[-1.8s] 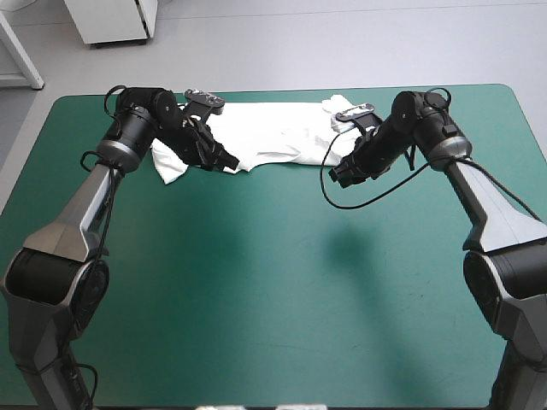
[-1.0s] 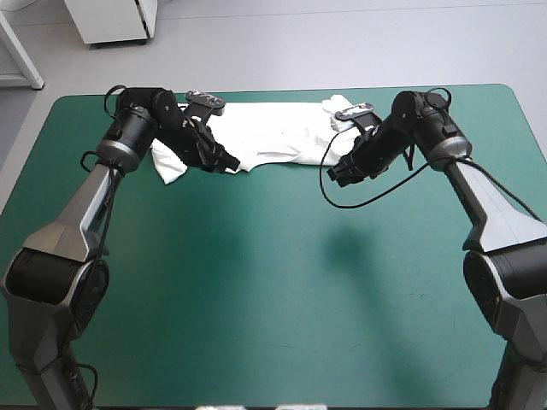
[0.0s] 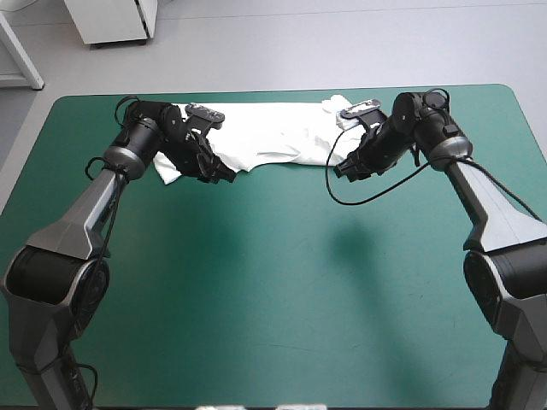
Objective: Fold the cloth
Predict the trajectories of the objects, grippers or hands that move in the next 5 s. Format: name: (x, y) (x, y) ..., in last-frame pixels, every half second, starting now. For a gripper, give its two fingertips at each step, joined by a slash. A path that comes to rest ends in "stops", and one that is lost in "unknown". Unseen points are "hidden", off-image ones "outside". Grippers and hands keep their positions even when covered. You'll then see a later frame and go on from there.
left gripper: (216, 181)/(202, 177) (193, 156)/(179, 154) (177, 159)/(162, 157) (160, 162)/(146, 159) (165, 169)/(144, 163) (173, 177)/(145, 169) (173, 176)/(151, 168) (181, 182)/(170, 176) (183, 182)/(177, 179) (182, 179)/(177, 177) (181, 177)/(177, 175)
right gripper: (351, 180)/(368, 176) (364, 172)/(380, 167) (378, 159)/(394, 154) (392, 146)/(408, 140) (395, 139)/(412, 133) (391, 138)/(409, 133) (394, 141)/(411, 136) (389, 156)/(405, 151) (390, 150)/(404, 146) (388, 147)/(398, 145) (385, 144)/(391, 144)

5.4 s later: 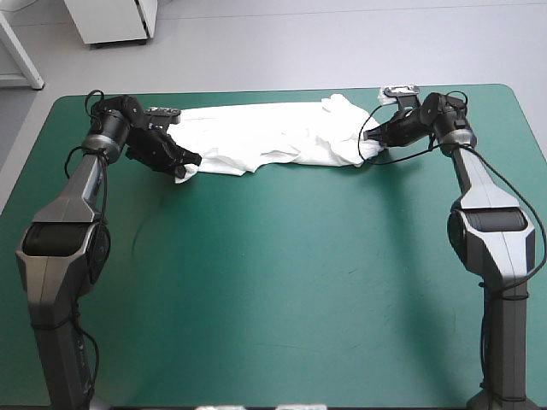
white t-shirt: (271, 138) (269, 136) (273, 133) (264, 124) (283, 219) (291, 238) (294, 246) (295, 250) stops
left gripper: (181, 176)/(177, 174) (165, 150)/(160, 148) (116, 101)/(111, 99) (19, 46)/(14, 44) (21, 66)/(16, 63) (128, 90)/(123, 88) (172, 109)/(168, 107) (186, 123)/(178, 120) (185, 135)/(169, 130) (168, 175)/(148, 171) (161, 273)/(139, 270)
right gripper: (382, 145)/(386, 144) (385, 123)/(390, 122) (423, 42)/(428, 40) (486, 5)/(493, 3) (509, 7)/(515, 5) (424, 69)/(429, 67) (392, 105)/(398, 103) (387, 124)/(395, 121) (394, 131)/(409, 124) (411, 142)/(431, 135) (419, 216)/(439, 209)

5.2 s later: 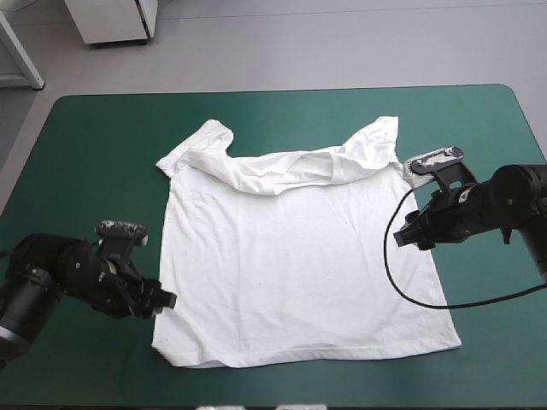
white t-shirt: (295, 251) (295, 251) (295, 251) (295, 251) (295, 251) (295, 251) (293, 251) (287, 232) (280, 198) (277, 184) (289, 148)
left gripper: (157, 314)/(135, 313) (160, 350)/(131, 344) (174, 349)/(154, 343) (170, 347)/(163, 344) (169, 347)/(164, 344) (169, 347)/(164, 344) (172, 337)/(167, 335) (133, 252)/(128, 250) (54, 105)/(49, 105) (4, 12)/(0, 14) outside
right gripper: (422, 248)/(443, 240) (422, 248)/(443, 240) (424, 248)/(445, 241) (426, 258)/(447, 250) (446, 305)/(469, 298) (441, 329)/(468, 323) (427, 338)/(443, 335) outside outside outside outside

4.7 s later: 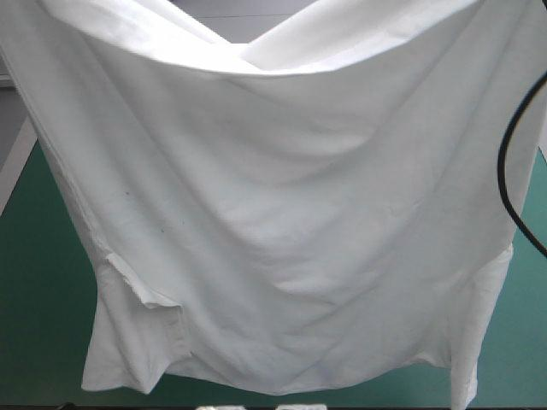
white t-shirt: (279, 193) (295, 115) (286, 57) (274, 74) (276, 106) (281, 145) (284, 199) (285, 223) (284, 232) (284, 241) (284, 242)
left gripper: outside outside outside (178, 16)/(174, 14) (189, 86)/(185, 85) (177, 175)/(173, 173) (150, 276)/(146, 274) (140, 295)/(131, 293) (138, 273)/(123, 271) (137, 251)/(115, 249) (164, 210)/(141, 203)
right gripper: outside outside outside (391, 9)/(396, 8) (386, 84)/(390, 84) (397, 175)/(402, 173) (429, 284)/(434, 282) (441, 299)/(451, 296) (445, 269)/(460, 264) (448, 238)/(470, 233) (413, 190)/(439, 185)

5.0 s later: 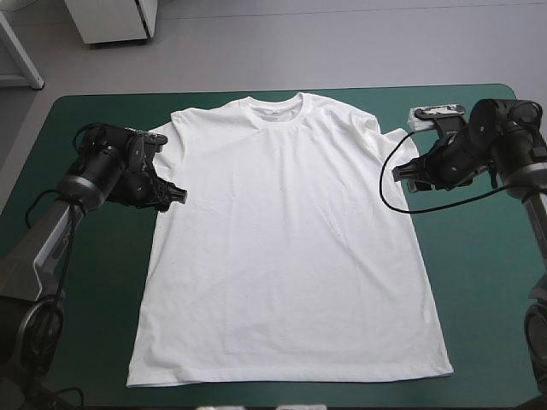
white t-shirt: (284, 242) (284, 242) (284, 242) (284, 242) (284, 242) (284, 242) (284, 242) (286, 209) (289, 155) (290, 101) (293, 98)
left gripper: (164, 210)/(141, 203) (168, 213)/(141, 206) (174, 221)/(153, 216) (171, 220)/(165, 217) (171, 220)/(167, 218) (172, 220)/(168, 218) (174, 220)/(170, 218) (159, 169)/(154, 167) (125, 85)/(120, 83) (139, 32)/(134, 31) (165, 49)/(161, 48)
right gripper: (413, 190)/(439, 185) (403, 194)/(430, 190) (402, 194)/(429, 190) (400, 194)/(428, 190) (396, 194)/(424, 190) (388, 204)/(413, 200) (387, 204)/(392, 202) (404, 146)/(409, 145) (432, 50)/(437, 48) (425, 10)/(430, 9) (412, 45)/(417, 43)

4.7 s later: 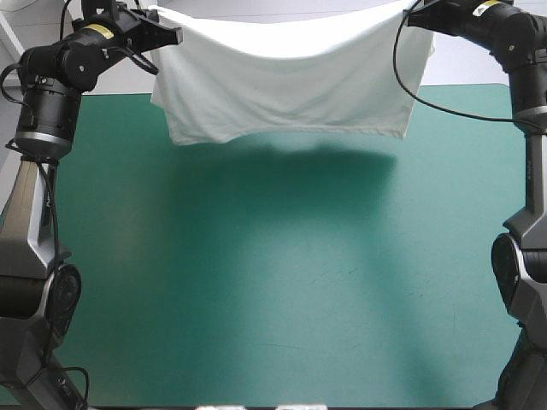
white t-shirt: (289, 75) (297, 120) (300, 163) (294, 197) (292, 218) (293, 222) (294, 224) (294, 225) (294, 225) (292, 225) (289, 225)
left gripper: (157, 15)/(153, 14) (173, 83)/(168, 82) (181, 161)/(177, 160) (172, 243)/(167, 242) (162, 269)/(157, 267) (148, 223)/(135, 222) (133, 170)/(112, 169) (128, 152)/(104, 152) (129, 153)/(106, 153) stops
right gripper: (414, 5)/(419, 3) (410, 84)/(415, 82) (408, 162)/(414, 161) (414, 231)/(419, 229) (419, 274)/(424, 272) (430, 248)/(442, 244) (442, 214)/(462, 209) (431, 205)/(457, 200) (414, 210)/(442, 207) (398, 212)/(420, 210) (382, 213)/(397, 210)

